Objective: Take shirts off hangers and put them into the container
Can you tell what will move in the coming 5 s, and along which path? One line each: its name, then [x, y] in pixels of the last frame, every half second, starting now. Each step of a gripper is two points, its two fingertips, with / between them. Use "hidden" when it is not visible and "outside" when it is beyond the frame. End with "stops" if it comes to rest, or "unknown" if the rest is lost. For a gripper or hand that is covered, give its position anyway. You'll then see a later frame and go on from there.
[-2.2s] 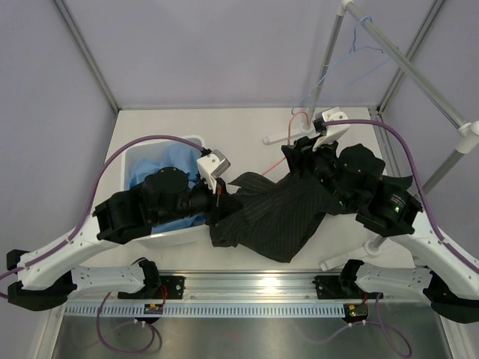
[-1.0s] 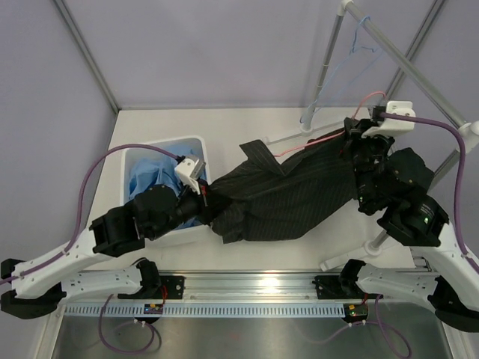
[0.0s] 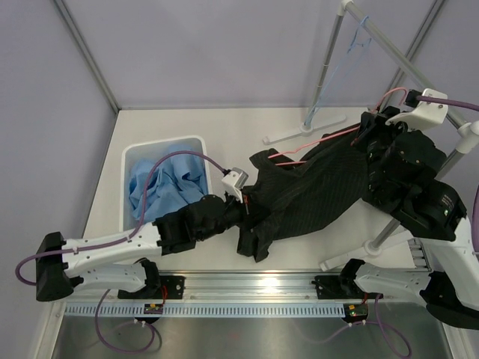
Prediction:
dark pinstriped shirt: [313, 191] [314, 194] [314, 215] [307, 223] stops
pink wire hanger: [350, 141] [348, 145] [350, 144] [334, 160] [328, 162] [323, 163] [324, 156] [369, 123] [381, 109] [386, 110] [376, 119]
robot's left gripper: [269, 212]/[269, 212] [275, 215]/[275, 215] [264, 212]/[278, 223] [236, 186]/[246, 197] [246, 190]/[261, 209] [266, 199]/[266, 199] [267, 189]/[267, 189] [316, 151]/[316, 151] [326, 139]/[326, 139] [259, 168]/[282, 188] [269, 207]/[289, 222]
robot's right gripper: [370, 113]/[370, 113] [367, 123]/[367, 123] [368, 118]/[368, 118] [345, 131]/[345, 131] [329, 136]/[329, 136] [324, 139]/[324, 139] [340, 173]/[361, 169] [319, 206]/[319, 206] [314, 202]/[314, 202] [314, 189]/[334, 183] [324, 190]/[347, 184]

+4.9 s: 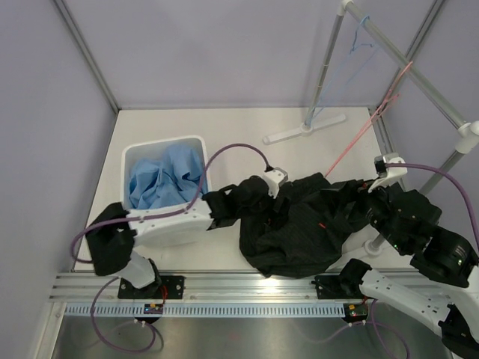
dark pinstriped shirt: [307, 223] [305, 224] [262, 173] [217, 121] [129, 96] [80, 114] [58, 156] [91, 143] [168, 127] [156, 121] [147, 117]
pink wire hanger: [374, 120] [388, 117] [388, 115] [387, 114] [386, 112] [385, 109] [386, 115] [387, 113] [386, 117] [385, 114] [383, 112]
robot's left gripper: [267, 203]/[288, 218] [282, 212]/[301, 224] [284, 209]/[284, 209] [181, 64]/[181, 64] [55, 4]/[55, 4] outside outside outside [146, 12]/[146, 12] outside outside
robot's right gripper: [321, 190]/[344, 184] [330, 193]/[352, 187] [328, 195]/[349, 189] [311, 186]/[333, 179] [286, 173]/[307, 165] [268, 177]/[287, 168] [265, 179]/[284, 169] [267, 178]/[287, 169] [271, 178]/[291, 167] [255, 182]/[259, 179] [182, 193]/[182, 193]

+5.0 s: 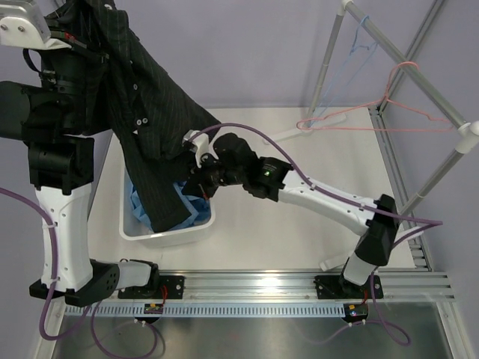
dark pinstriped shirt: [146, 116] [157, 142] [165, 163] [161, 166] [159, 174] [170, 178] [174, 180] [173, 181] [172, 182] [174, 186] [174, 189]
pink wire hanger: [383, 112] [382, 112] [380, 112] [379, 116] [376, 115] [379, 116] [382, 114] [382, 117] [382, 121] [381, 122] [378, 122]
white plastic bin: [167, 191] [167, 191] [167, 191] [167, 191] [169, 192] [177, 193] stops
light blue shirt: [168, 188] [168, 188] [168, 188] [169, 189] [172, 192] [180, 193] [180, 193] [180, 194] stops
robot's left gripper: outside [117, 61]/[117, 61] [120, 126]/[120, 126] [120, 142]/[120, 142] [151, 154]/[151, 154] [176, 176]/[176, 176] [174, 195]/[174, 195] [161, 197]/[167, 193] [142, 193]/[144, 191] [137, 183]/[138, 182] [133, 182]/[141, 176]
robot's right gripper: [184, 192]/[184, 192] [193, 187]/[193, 187] [217, 147]/[217, 147] [193, 166]/[193, 166] [177, 198]/[177, 198] [192, 191]/[192, 191] [203, 135]/[215, 125] [207, 164]/[226, 147] [182, 152]/[182, 152] [181, 175]/[181, 175] [185, 188]/[185, 188]

